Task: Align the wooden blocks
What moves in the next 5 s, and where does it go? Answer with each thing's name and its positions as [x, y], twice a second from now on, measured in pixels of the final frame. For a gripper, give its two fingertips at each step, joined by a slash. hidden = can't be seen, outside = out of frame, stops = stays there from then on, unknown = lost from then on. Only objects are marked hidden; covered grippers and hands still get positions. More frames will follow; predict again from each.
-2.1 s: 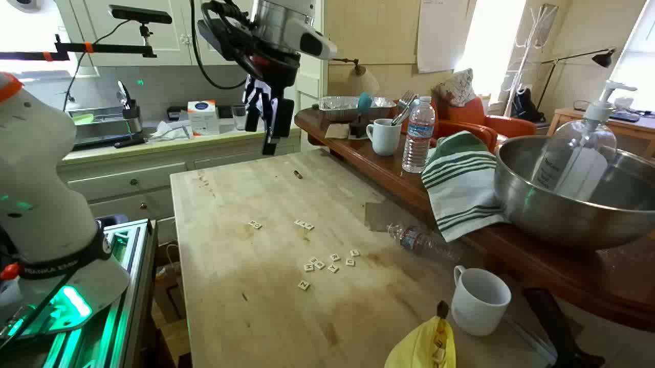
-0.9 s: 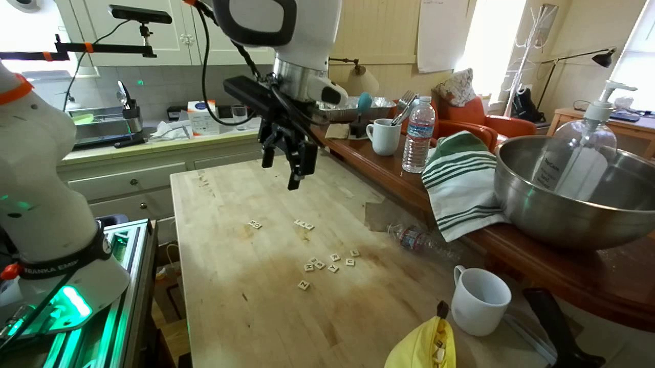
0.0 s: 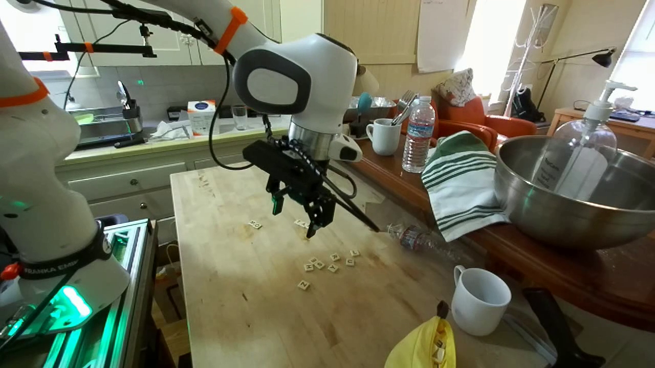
small cream letter tile: [319, 265] [319, 265] [319, 265] [319, 265] [319, 265] [320, 265] [321, 266] [325, 265] [326, 260] [324, 254] [319, 245]
gripper: [309, 237]/[278, 216] [310, 236]/[278, 216] [321, 244]/[287, 228] [322, 256]/[301, 247] [312, 260]/[311, 260] [318, 261]/[318, 261] [319, 264]/[319, 264] [324, 264]/[323, 263] [326, 257]/[326, 257] [324, 254]/[323, 254] [318, 243]/[317, 242]

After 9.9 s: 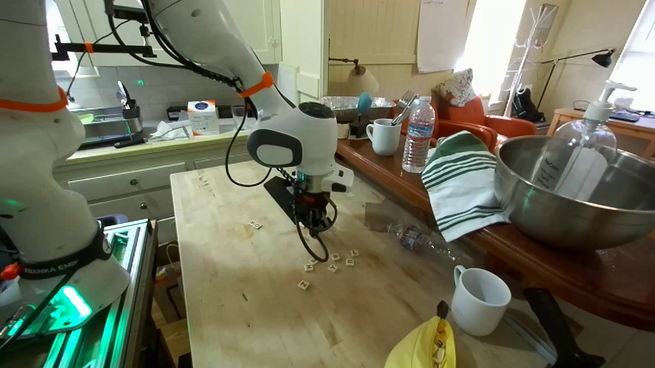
gripper: [314, 235]/[314, 234] [313, 234]/[313, 234] [313, 233]/[313, 233] [313, 233]/[312, 232] [312, 231]/[311, 231] [312, 228]/[312, 228] [310, 225]/[307, 222] [312, 222]/[295, 211] [312, 216]/[288, 204] [313, 210]/[288, 199] [314, 206]/[289, 196]

